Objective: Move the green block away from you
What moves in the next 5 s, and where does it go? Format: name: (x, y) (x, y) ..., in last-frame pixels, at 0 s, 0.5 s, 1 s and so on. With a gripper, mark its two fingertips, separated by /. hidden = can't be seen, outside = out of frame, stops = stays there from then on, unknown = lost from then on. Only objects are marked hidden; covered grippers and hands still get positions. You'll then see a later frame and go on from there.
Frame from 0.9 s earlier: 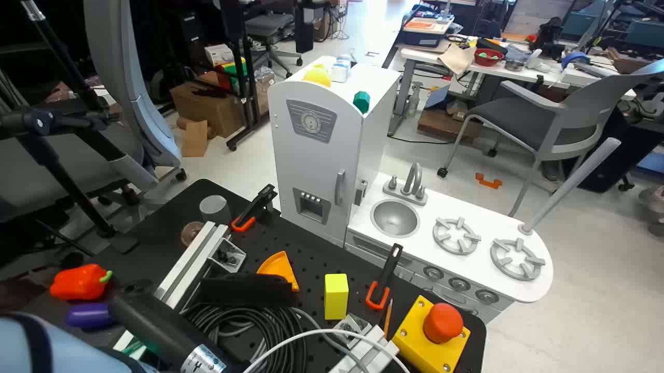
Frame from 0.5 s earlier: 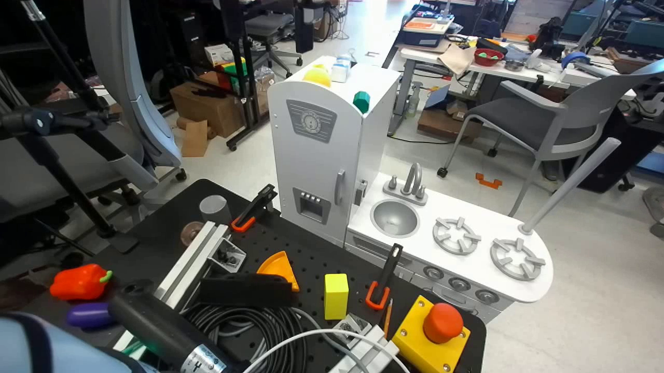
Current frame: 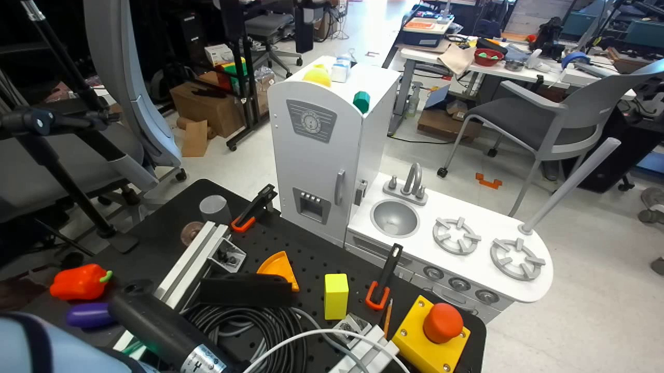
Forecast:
green block: (361, 102) (361, 102) (361, 102) (361, 102) (361, 102) (361, 102) (361, 102) (362, 98) (364, 88) (363, 74) (359, 69)
gripper: (306, 48)/(244, 36) (320, 49)/(260, 37) (344, 65)/(301, 52) (363, 80)/(332, 68) (375, 85)/(348, 74) (385, 103)/(358, 92) (378, 108)/(352, 97) (371, 109)/(355, 101) (374, 93)/(361, 84) (369, 82)/(360, 71) (366, 81)/(356, 66)

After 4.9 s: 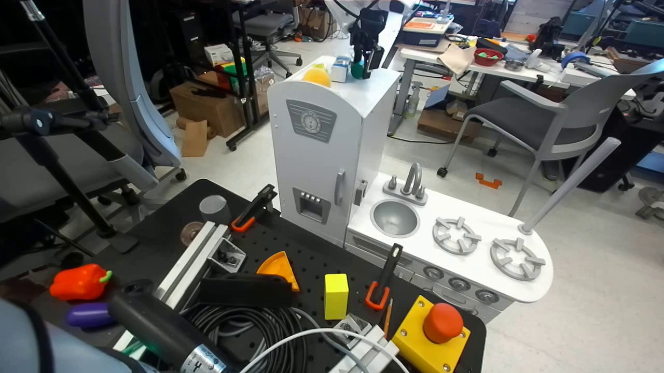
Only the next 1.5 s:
gripper: (366, 78)/(357, 65) (366, 80)/(354, 63) (369, 53)/(355, 33) (361, 25)/(341, 5)

